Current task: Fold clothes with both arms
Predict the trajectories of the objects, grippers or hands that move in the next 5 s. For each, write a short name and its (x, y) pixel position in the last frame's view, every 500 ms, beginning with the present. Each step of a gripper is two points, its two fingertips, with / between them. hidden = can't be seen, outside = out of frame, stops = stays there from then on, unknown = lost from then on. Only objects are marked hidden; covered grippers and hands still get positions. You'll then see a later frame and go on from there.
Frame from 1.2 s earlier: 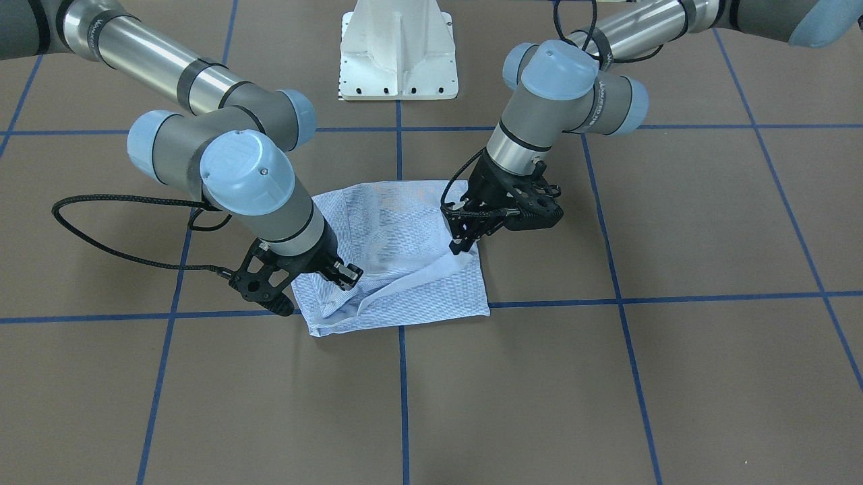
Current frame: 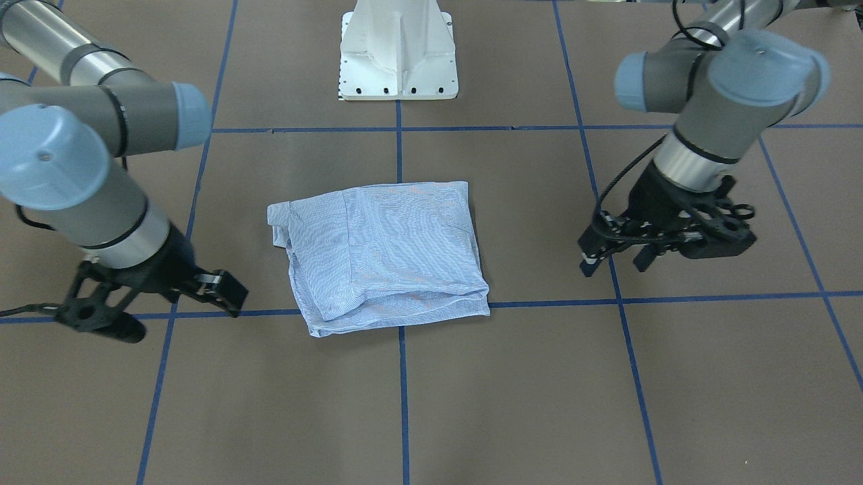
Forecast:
robot's left gripper: (634, 269)/(585, 273) (783, 227)/(724, 226) outside/(861, 169) outside outside outside outside outside stops
robot's right gripper: (239, 311)/(183, 298) (65, 292)/outside outside outside outside outside outside stops

